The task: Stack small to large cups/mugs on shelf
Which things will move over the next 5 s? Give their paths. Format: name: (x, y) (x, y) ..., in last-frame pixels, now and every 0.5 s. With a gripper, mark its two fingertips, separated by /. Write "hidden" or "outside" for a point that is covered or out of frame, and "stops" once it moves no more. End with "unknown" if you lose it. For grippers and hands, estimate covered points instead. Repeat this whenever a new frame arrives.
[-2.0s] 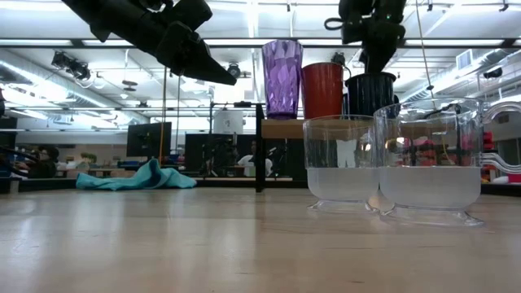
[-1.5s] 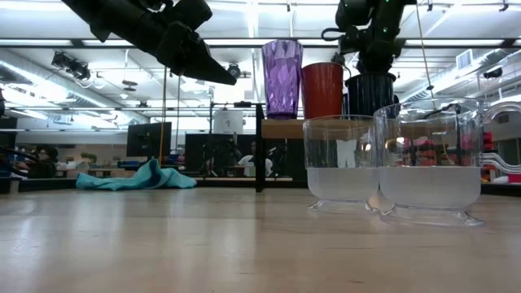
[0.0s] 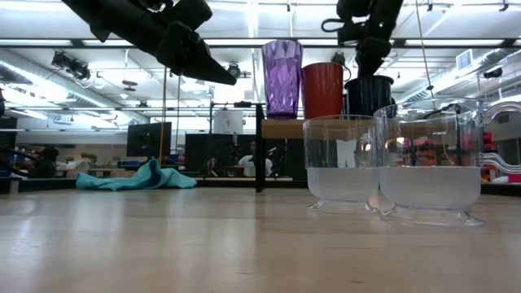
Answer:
clear footed mug: (344, 164) (344, 164) (344, 164) (344, 164) (344, 164) (344, 164) (344, 164) (344, 164) (344, 164) (342, 165) (350, 155)
robot's left gripper: (237, 82)/(237, 82) (237, 83)/(237, 82) (236, 85)/(236, 85) (235, 85)/(235, 84) (240, 75)/(240, 74) (241, 73)/(241, 73) (245, 65)/(245, 64) stops
robot's right gripper: (359, 90)/(359, 90) (360, 80)/(359, 81) (357, 68)/(356, 70) (348, 37)/(343, 44) (369, 37)/(363, 49) (411, 49)/(402, 64) (369, 68)/(362, 80) (344, 99)/(336, 107) (347, 121)/(339, 126) (344, 126)/(340, 129) (350, 137)/(349, 137)

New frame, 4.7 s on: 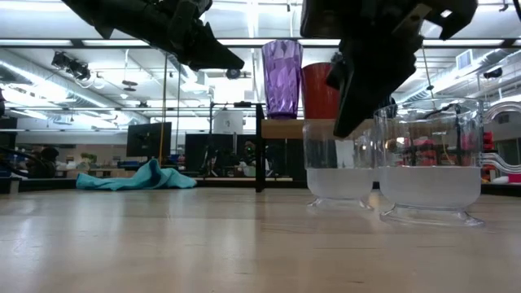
clear footed mug: (341, 165) (374, 133) (408, 93) (407, 65) (392, 37) (395, 38) (406, 56) (406, 88) (407, 101) (409, 105) (409, 105)
robot's right gripper: (342, 134)/(341, 134) (376, 109)/(376, 109) (411, 67)/(411, 67) (401, 29)/(401, 29) (390, 16)/(390, 17) (390, 10)/(390, 10) (396, 50)/(396, 50) (397, 76)/(397, 76) (395, 92)/(395, 92) stops

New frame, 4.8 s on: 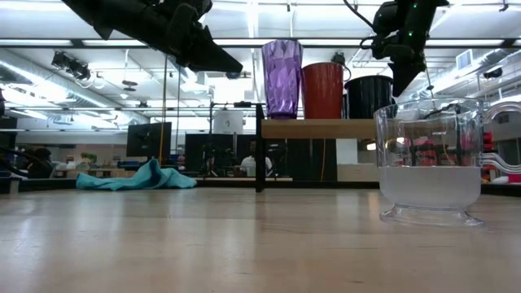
robot's left gripper: (243, 69)/(243, 69) (243, 69)/(243, 68) (243, 69)/(243, 68) (243, 69)/(243, 68) (241, 74)/(241, 74) (229, 93)/(229, 93) (225, 99)/(225, 99) (218, 91)/(218, 91) (215, 80)/(215, 80) stops
robot's right gripper: (395, 96)/(396, 96) (394, 95)/(395, 96) (404, 82)/(407, 82) (404, 81)/(407, 81) (394, 48)/(395, 51) (379, 31)/(378, 38) (383, 53)/(380, 63) (386, 47)/(381, 74) outside/(429, 25) outside outside

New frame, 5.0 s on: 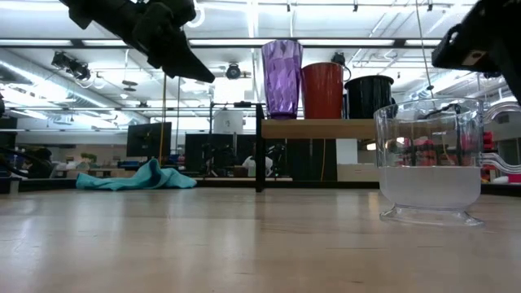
clear footed mug: (436, 160) (419, 162) (405, 164) (404, 164) (404, 164) (404, 164) (413, 155) (431, 111) (429, 98) (427, 86) (425, 85)
robot's right gripper: outside outside/(494, 134) (448, 136)/(433, 131) (457, 99)/(432, 101) (448, 118)/(423, 116) (444, 133)/(425, 131) (429, 138)/(426, 137) (443, 91)/(442, 91) (431, 47)/(431, 47) (430, 62)/(430, 62) (423, 72)/(422, 72)

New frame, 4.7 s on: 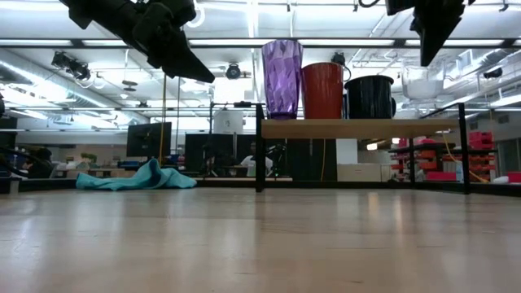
clear footed mug: (426, 81) (424, 87) (423, 91) (421, 94) (419, 98) stops
robot's right gripper: (426, 65)/(426, 65) (423, 76)/(423, 76) (422, 78)/(422, 78) (419, 78)/(419, 78) (414, 83)/(414, 83) (414, 82)/(414, 81) (419, 76)/(419, 75) (434, 71)/(435, 72) (449, 94)/(449, 94) (449, 91)/(449, 90) (448, 89)/(448, 89)

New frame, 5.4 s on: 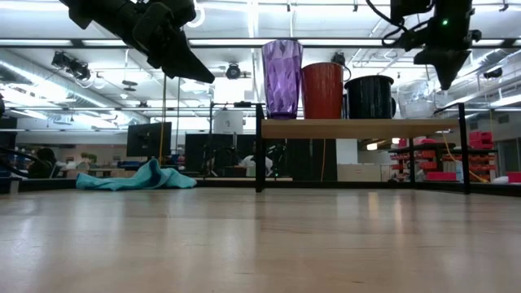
robot's left gripper: (215, 81)/(215, 80) (215, 80)/(215, 80) (215, 80)/(215, 80) (214, 68)/(214, 67) (219, 53)/(219, 53) (225, 43)/(225, 43) (199, 73)/(199, 73) (172, 83)/(172, 83) (156, 103)/(156, 103) (146, 112)/(146, 111) (146, 112)/(146, 111)
robot's right gripper: (447, 88)/(447, 88) (447, 89)/(447, 89) (449, 89)/(449, 89) (440, 74)/(440, 75) (400, 64)/(400, 64) (396, 51)/(396, 51) (406, 67)/(406, 67) (407, 73)/(406, 74) stops

